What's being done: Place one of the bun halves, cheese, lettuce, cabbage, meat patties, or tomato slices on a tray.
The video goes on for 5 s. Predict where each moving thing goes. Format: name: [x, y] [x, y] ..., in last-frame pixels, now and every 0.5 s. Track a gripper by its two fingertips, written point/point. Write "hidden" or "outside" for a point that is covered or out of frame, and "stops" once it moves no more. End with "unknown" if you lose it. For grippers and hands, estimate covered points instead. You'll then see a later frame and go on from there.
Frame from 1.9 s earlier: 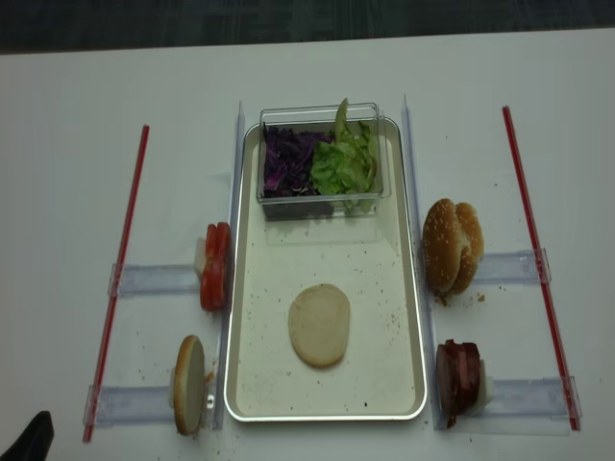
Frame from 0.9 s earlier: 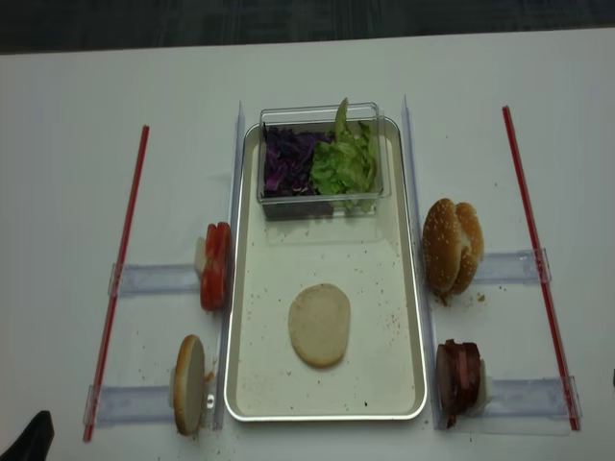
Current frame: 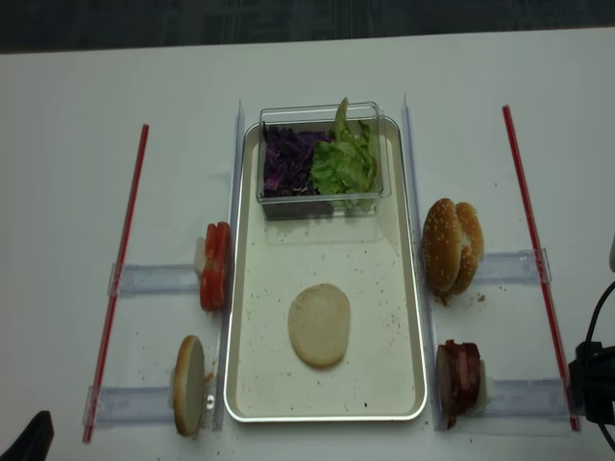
right gripper: [576, 411]/[613, 419] [566, 357]/[613, 362] [533, 207]/[609, 208] [516, 181]/[587, 182] [498, 154]/[565, 155] [469, 129]/[532, 126] [378, 127]/[439, 112] [321, 173]/[378, 145] [325, 177]/[371, 153] [331, 179]/[366, 160] [335, 182]/[366, 165]

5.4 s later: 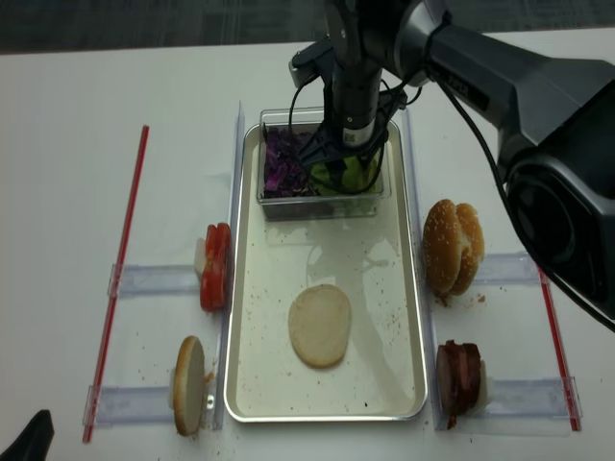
green lettuce leaf: [342, 171] [342, 176] [341, 169] [335, 147] [332, 127] [329, 121] [327, 112] [340, 116] [373, 174] [383, 225] [368, 249]
right gripper: [337, 186]/[365, 170] [350, 186]/[357, 180] [348, 171]/[354, 166] [341, 139]/[346, 135] [337, 113]/[343, 107] [335, 103]/[341, 98] [333, 94]/[339, 88] [347, 99]/[354, 93] [381, 160]/[388, 154] [391, 214]/[398, 207] [374, 240]/[382, 233]

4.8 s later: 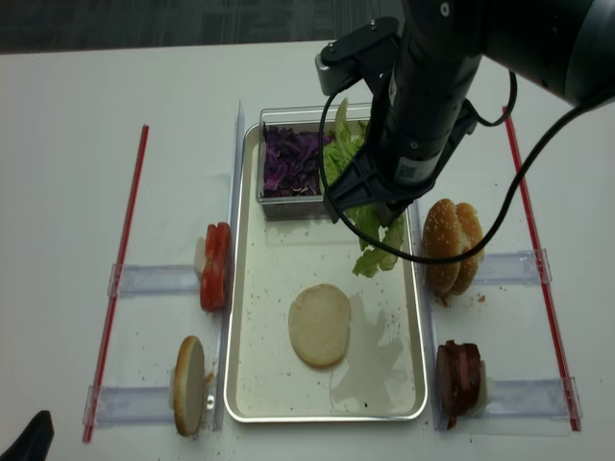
green lettuce leaf: [377, 237] [357, 264] [329, 330] [311, 322] [315, 311] [316, 312] [318, 321] [320, 333] [313, 340] stops
right gripper: [384, 228]/[392, 221] [363, 254]/[371, 247] [332, 310]/[339, 302] [316, 304]/[324, 296] [319, 297]/[327, 291] [320, 299]/[328, 292] [314, 307]/[333, 290] [304, 319]/[342, 285] [296, 333]/[351, 279] [296, 333]/[351, 279] [305, 296]/[363, 250]

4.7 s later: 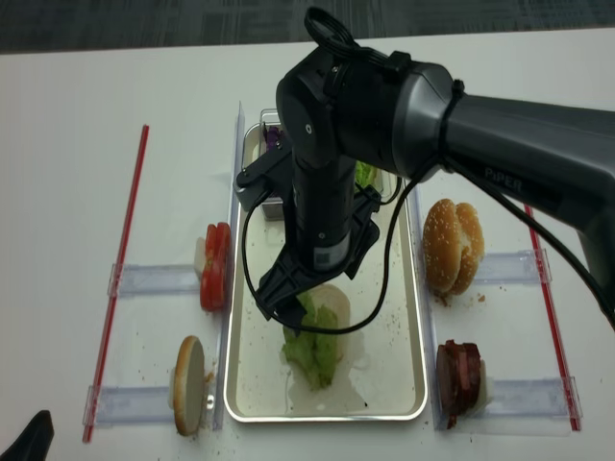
right gripper: [296, 333]/[351, 279] [311, 275]/[369, 233] [325, 216]/[388, 186] [376, 186]/[441, 168] [438, 164]/[506, 158] [500, 143]/[570, 148] [528, 233]/[593, 238] [554, 328]/[613, 332] [582, 394]/[613, 402] outside outside

